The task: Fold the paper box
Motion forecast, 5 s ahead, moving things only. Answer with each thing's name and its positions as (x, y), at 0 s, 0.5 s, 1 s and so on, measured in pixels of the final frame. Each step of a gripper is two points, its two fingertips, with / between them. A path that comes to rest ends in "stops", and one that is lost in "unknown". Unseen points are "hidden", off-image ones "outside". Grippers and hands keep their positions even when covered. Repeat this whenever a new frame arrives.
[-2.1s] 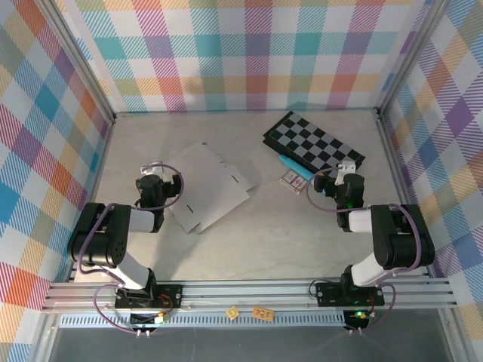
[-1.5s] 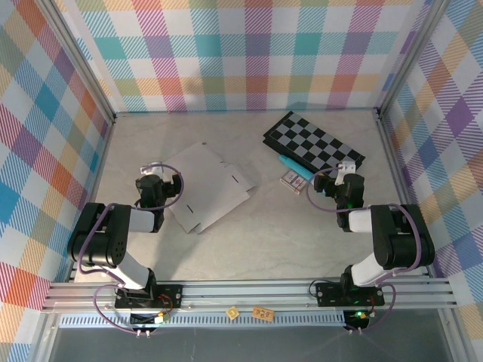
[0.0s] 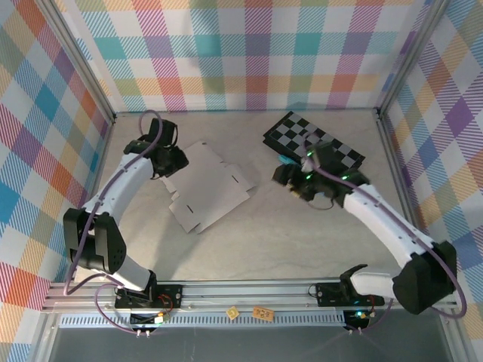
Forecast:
white cardboard box: (203, 186) (203, 186) (203, 185) (202, 185) (212, 165) (219, 152) (221, 151) (225, 152) (233, 152) (249, 156) (243, 189)
robot's left gripper: (176, 168)/(183, 163) (168, 174)/(171, 171) (168, 184)/(170, 180) (170, 186)/(173, 183) (173, 145)/(181, 140) (175, 160)/(191, 165) (182, 151)/(200, 157) (189, 139)/(201, 144) (202, 143)/(202, 144) (207, 151)/(207, 151) (207, 188)/(207, 188)
robot's right gripper: (275, 177)/(290, 187) (240, 201)/(251, 212) (228, 201)/(237, 212) (226, 200)/(228, 203) (226, 151)/(226, 151) (239, 119)/(239, 119) (239, 121)/(240, 121) (243, 115)/(243, 116) (244, 106)/(249, 123) (275, 82)/(284, 104) (264, 137)/(273, 153)

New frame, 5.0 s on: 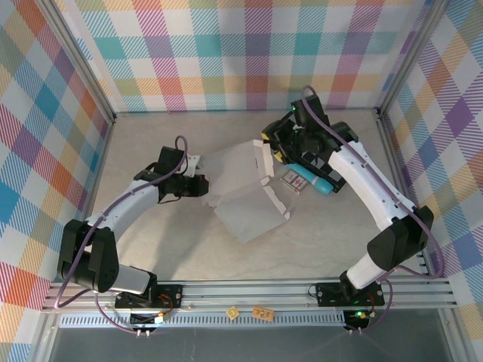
robot's left gripper: (207, 187)/(207, 187) (207, 184)/(207, 184) (207, 184)/(207, 184) (207, 184)/(207, 184) (206, 185)/(207, 185) (206, 186)/(206, 186) (203, 184)/(208, 185) (188, 158)/(196, 153) (205, 155)/(212, 145) (205, 158)/(213, 147) (213, 158)/(220, 149)
robot's right gripper: (264, 137)/(274, 152) (241, 146)/(248, 161) (233, 135)/(239, 151) (230, 143)/(234, 151) (232, 148)/(232, 149) (231, 148)/(232, 151) (232, 149)/(232, 150) (235, 147)/(235, 148) stops

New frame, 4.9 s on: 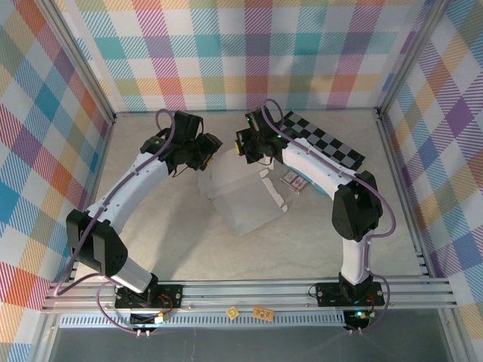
white cardboard box: (241, 187) (245, 188) (246, 188) (248, 190) (246, 187) (244, 183) (248, 182) (247, 190) (249, 194) (244, 185) (244, 184)
robot's left gripper: (211, 159)/(219, 148) (213, 157)/(221, 147) (191, 190)/(191, 190) (204, 190)/(204, 190) (207, 193)/(207, 192) (211, 184)/(211, 181) (214, 186)/(216, 181) (181, 196)/(188, 188) (182, 195)/(185, 193) (201, 200)/(206, 200) (210, 198)/(216, 199)
robot's right gripper: (237, 147)/(237, 147) (242, 148)/(242, 149) (249, 145)/(249, 145) (254, 151)/(254, 151) (255, 147)/(255, 147) (256, 143)/(256, 143) (258, 140)/(258, 141) (247, 148)/(247, 149) (235, 161)/(235, 162) (227, 156)/(227, 157) (227, 155)/(227, 156)

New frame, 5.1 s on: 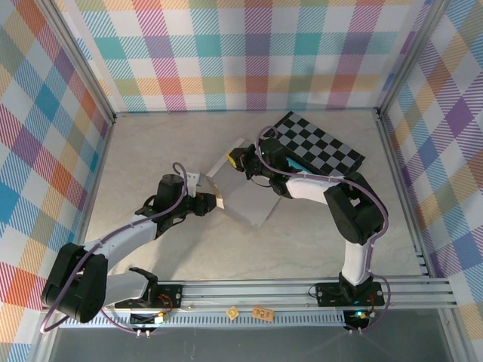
robot's left gripper: (210, 197)/(216, 198) (210, 198)/(217, 200) (207, 200)/(215, 201) (206, 198)/(215, 200) (203, 195)/(213, 196) (205, 193)/(211, 192) (206, 190)/(208, 190) (206, 188)/(206, 188) (206, 180)/(206, 180) (202, 178)/(203, 178) (206, 181)/(206, 181)
robot's right gripper: (227, 155)/(227, 155) (229, 159)/(229, 160) (229, 163)/(230, 163) (224, 163)/(224, 163) (222, 162)/(222, 163) (222, 161)/(222, 162) (224, 160)/(224, 160) (225, 160)/(225, 160) (236, 151)/(242, 164) (263, 141)/(274, 153) (258, 141)/(273, 150)

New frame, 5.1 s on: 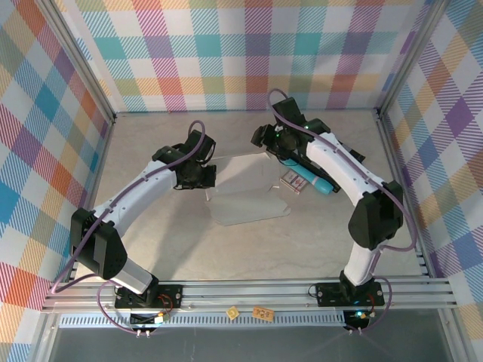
white cardboard box: (244, 187) (245, 188) (245, 187) (245, 186) (245, 186) (245, 186) (245, 186) (253, 166) (256, 148) (261, 144) (262, 144)
robot's left gripper: (206, 182)/(207, 182) (207, 182)/(208, 182) (207, 182)/(207, 182) (207, 178)/(207, 178) (208, 178)/(208, 178) (209, 176)/(209, 177) (208, 176)/(209, 176) (215, 162)/(216, 162) (223, 140)/(223, 140) (232, 140)/(232, 140) (235, 142)/(235, 142)
robot's right gripper: (257, 142)/(271, 150) (253, 148)/(264, 154) (256, 147)/(269, 156) (273, 179)/(284, 184) (270, 181)/(278, 185) (267, 179)/(273, 181) (262, 180)/(268, 183) (280, 137)/(291, 144) (314, 125)/(319, 132) (304, 126)/(306, 131) (300, 121)/(302, 125)

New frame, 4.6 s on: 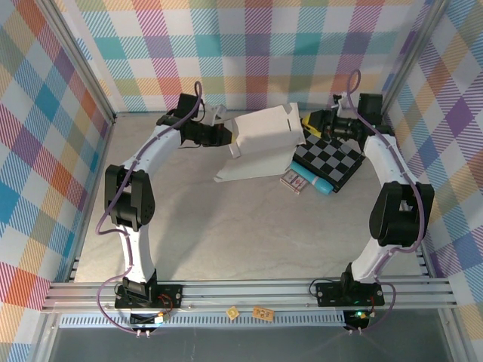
white cardboard box: (263, 143) (262, 145) (261, 146) (261, 148) (259, 151) (260, 155) (263, 161) (267, 174) (265, 182) (264, 188) (266, 188)
robot's left gripper: (233, 140)/(233, 140) (235, 142)/(235, 142) (236, 144)/(236, 144) (236, 148)/(236, 148) (233, 151)/(233, 151) (233, 155)/(233, 155) (233, 160)/(233, 160) (239, 178)/(239, 178) (235, 187)/(236, 187) stops
robot's right gripper: (304, 122)/(306, 126) (299, 121)/(302, 125) (293, 121)/(296, 124) (286, 124)/(291, 126) (283, 135)/(288, 134) (287, 138)/(288, 138) (287, 146)/(288, 146) (291, 167)/(292, 167) (287, 178)/(291, 177) (289, 182)/(291, 182) (292, 181)/(293, 181)

